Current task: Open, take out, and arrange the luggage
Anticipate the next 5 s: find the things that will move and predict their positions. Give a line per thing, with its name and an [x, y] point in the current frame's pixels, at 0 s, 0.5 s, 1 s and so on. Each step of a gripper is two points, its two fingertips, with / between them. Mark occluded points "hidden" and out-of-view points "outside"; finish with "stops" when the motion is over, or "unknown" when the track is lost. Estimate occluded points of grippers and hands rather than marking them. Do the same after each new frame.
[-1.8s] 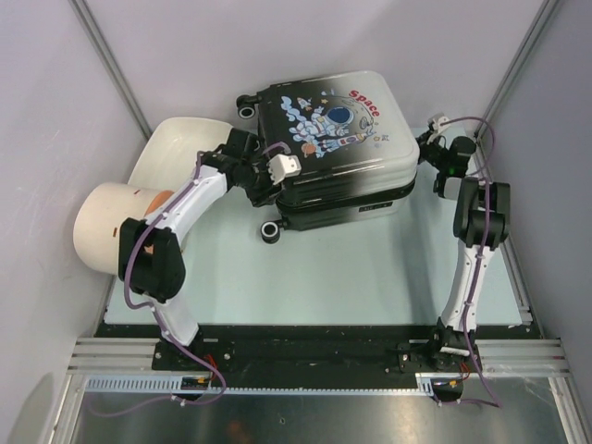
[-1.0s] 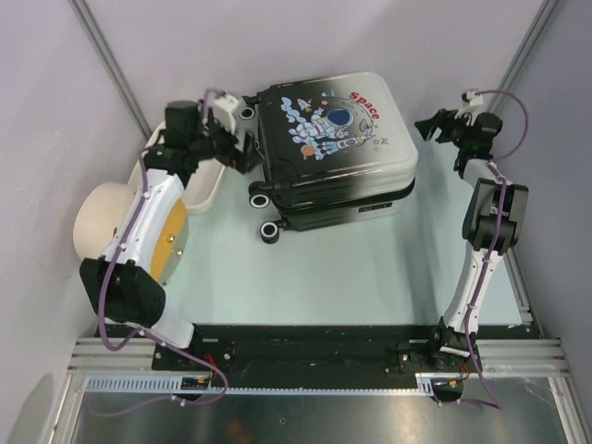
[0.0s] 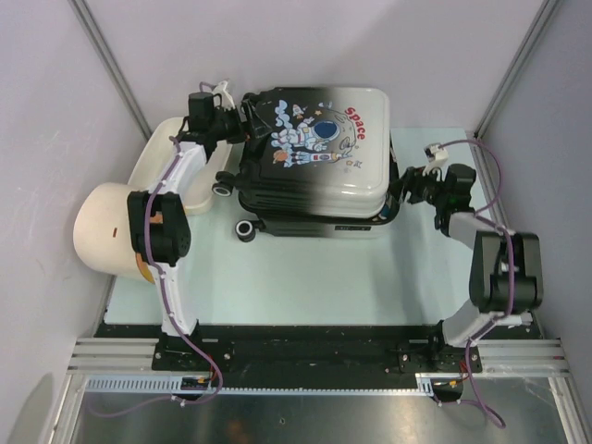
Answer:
space-print suitcase: [316, 162] [338, 171] [347, 176] [323, 169] [325, 168] [331, 169] [338, 172] [345, 174] stops
robot's left gripper: [256, 135]/[274, 131] [280, 129]/[296, 133] [291, 119]/[309, 128] [224, 154]/[246, 155] [244, 182]/[265, 180] [281, 174]/[301, 178] [261, 179]/[281, 183] [263, 188]/[282, 193] [257, 185]/[277, 193] [253, 188]/[274, 197] [254, 189]/[274, 198]
robot's right gripper: [383, 186]/[397, 183] [418, 208]/[435, 206] [425, 215]/[433, 213] [371, 215]/[378, 210] [382, 220]/[399, 206] [450, 148]/[471, 151] [430, 149]/[443, 152] [458, 170]/[477, 169] [375, 240]/[385, 226] [369, 241]/[379, 229] [376, 234]/[386, 225]

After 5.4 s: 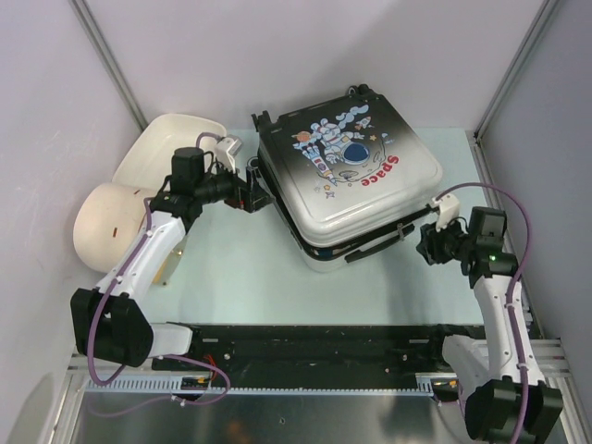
robot's left gripper: [254, 189]/[274, 197] [254, 188]/[274, 196] [252, 194]/[274, 202] [260, 198]/[278, 222] [361, 249]/[360, 281] [388, 247]/[390, 273] [395, 239]/[400, 262] [389, 243]/[396, 262] [388, 240]/[400, 263] [372, 243]/[385, 269] [380, 238]/[389, 267]
robot's right gripper: [417, 247]/[429, 241] [389, 243]/[409, 234] [388, 235]/[407, 229] [411, 231]/[411, 231] [410, 230]/[410, 230] [409, 229]/[409, 229] [410, 229]/[410, 229] stops

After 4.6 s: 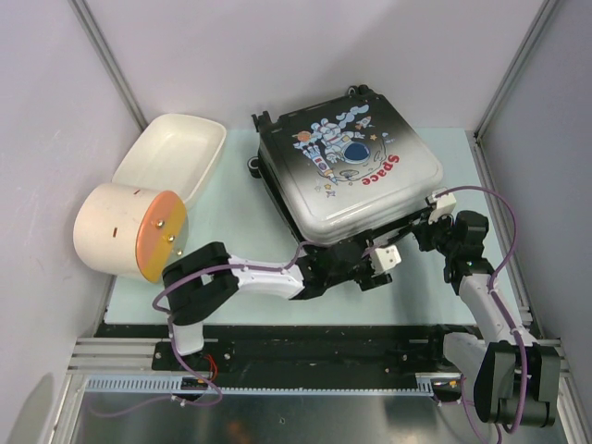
space-print suitcase: [347, 175] [347, 175] [347, 175] [347, 175] [347, 175] [346, 174] [342, 169] [337, 165] [333, 162] stops
robot's left gripper: [372, 242]/[384, 269] [384, 238]/[393, 266] [392, 236]/[403, 262] [388, 238]/[398, 258] [385, 240]/[397, 262] [378, 246]/[379, 248] [363, 248]/[363, 248] [336, 244]/[336, 244] [334, 239]/[334, 239] [318, 231]/[320, 250] [302, 166]/[320, 197]
robot's right gripper: [413, 227]/[413, 227] [413, 227]/[413, 227] [413, 227]/[413, 227] [413, 227]/[413, 227] [413, 227]/[413, 227] [418, 226]/[418, 226] [430, 221]/[430, 221] [418, 216]/[418, 216] [411, 192]/[411, 192] [403, 188]/[406, 186] [429, 165]/[453, 155]

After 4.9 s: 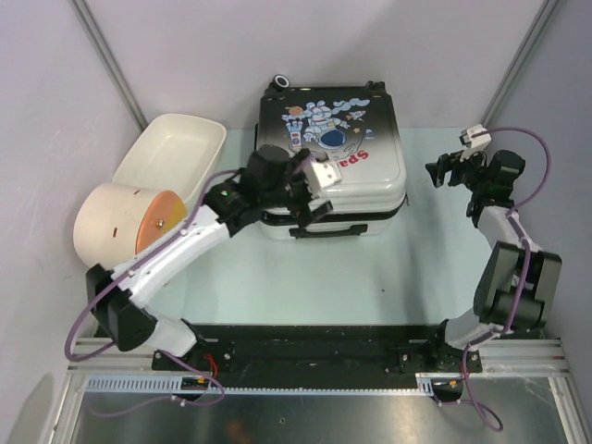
space-print suitcase: [330, 161] [330, 161] [337, 163] [371, 168] [372, 168] [372, 168] [374, 167] [380, 165] [386, 159] [391, 153] [395, 151]
robot's left gripper: [311, 177]/[326, 210] [234, 135]/[258, 139] [274, 162]/[293, 163] [304, 188]/[323, 189] [275, 183]/[297, 176] [277, 185]/[298, 178] [286, 192]/[310, 186] [297, 175]/[321, 174] [320, 140]/[347, 144] [320, 136]/[346, 139] [286, 180]/[312, 175]
robot's right gripper: [427, 165]/[450, 155] [390, 204]/[409, 189] [387, 220]/[406, 203] [392, 221]/[411, 203] [388, 216]/[408, 198] [389, 216]/[410, 198] [388, 217]/[409, 199] [374, 236]/[388, 212] [346, 242]/[358, 214] [365, 168]/[389, 148] [401, 148]/[430, 133]

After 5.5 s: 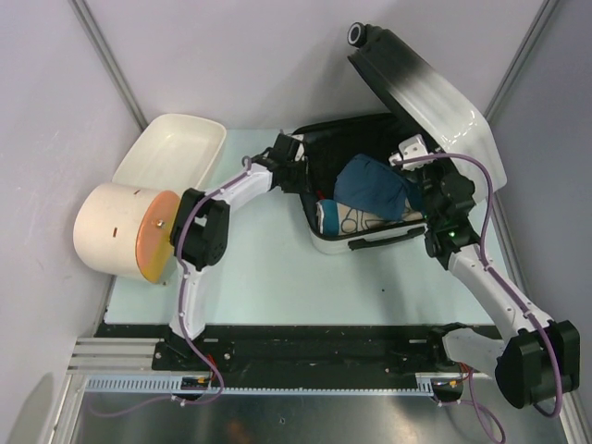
space-print suitcase: [398, 151] [434, 151] [459, 154] stops
cream plastic tub: [169, 164] [169, 164] [169, 164] [169, 164] [169, 164] [183, 166] [236, 178] [262, 188] stops
folded blue cloth: [372, 188] [381, 190] [385, 191] [385, 191] [385, 191] [385, 191] [385, 191] [385, 191] [385, 191] [383, 191] [373, 181]
black garment: [365, 164] [380, 165] stops
robot's left gripper: [305, 192]/[312, 192] [320, 178]/[321, 178] [325, 177]/[329, 176] [306, 168]/[331, 172] [199, 138]/[227, 142] [215, 180]/[220, 181] [284, 189]/[285, 189] [297, 193]/[316, 188] [280, 146]/[305, 150] [264, 157]/[286, 167] [236, 155]/[258, 157]
robot's right gripper: [418, 148]/[449, 134] [468, 149]/[504, 139] [469, 160]/[508, 143] [395, 227]/[412, 196] [385, 252]/[397, 223] [391, 247]/[405, 220] [398, 243]/[415, 216] [396, 231]/[417, 206] [397, 197]/[422, 178] [386, 189]/[406, 170] [380, 174]/[381, 174]

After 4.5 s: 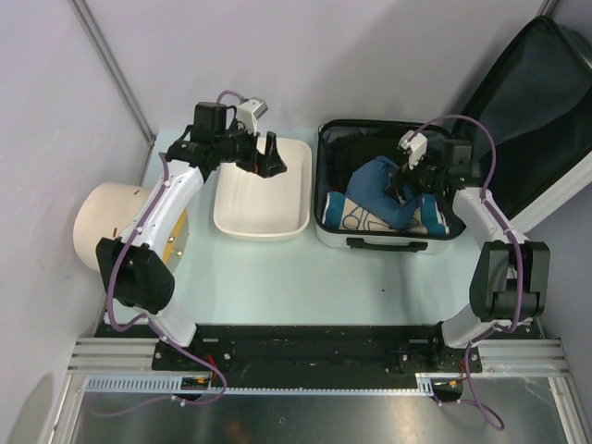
folded blue cloth: [383, 191] [372, 180] [301, 137] [272, 165] [267, 169] stops
robot's left gripper: [263, 157]/[285, 167] [233, 155]/[256, 156] [214, 150]/[238, 149] [189, 154]/[213, 151] [185, 155]/[209, 151] [208, 124]/[235, 128] [211, 102]/[235, 106] [219, 121]/[241, 124] stops
robot's right gripper: [385, 191]/[404, 172] [377, 170]/[377, 169] [303, 129]/[304, 128] [276, 158]/[276, 157] [265, 160]/[269, 135] [337, 106]/[352, 80] [362, 176]/[369, 148] [365, 193]/[366, 166] [369, 202]/[366, 176] [364, 186]/[365, 172] [365, 174]/[365, 174]

